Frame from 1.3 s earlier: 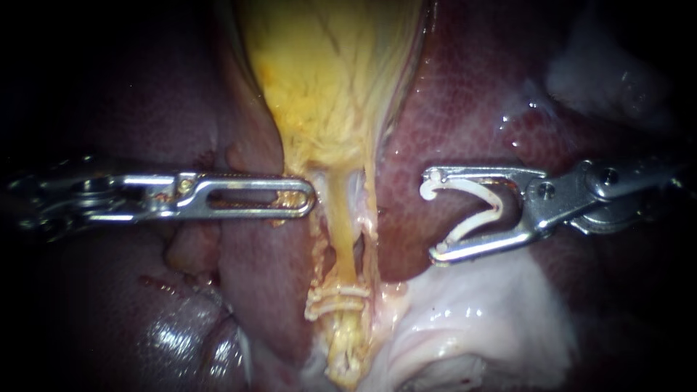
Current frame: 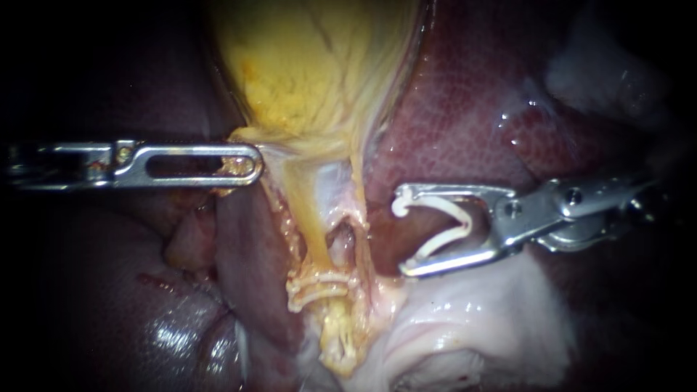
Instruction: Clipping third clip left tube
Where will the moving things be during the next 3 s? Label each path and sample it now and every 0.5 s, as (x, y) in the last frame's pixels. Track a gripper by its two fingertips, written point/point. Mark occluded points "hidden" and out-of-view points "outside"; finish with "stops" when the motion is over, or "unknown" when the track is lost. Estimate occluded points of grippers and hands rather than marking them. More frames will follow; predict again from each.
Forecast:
white surgical clip: (435, 226) (401, 237) (368, 248) (343, 261) (331, 277) (313, 278) (305, 260)
left gripper: (262, 164)/(260, 169) (260, 169)/(258, 173) (257, 174)/(255, 178) stops
right gripper: (397, 192)/(403, 270) (371, 207)/(370, 279) (344, 223)/(337, 288) (320, 239)/(314, 300) (302, 256)/(307, 317) (279, 260)/(291, 318) (271, 243)/(282, 298)

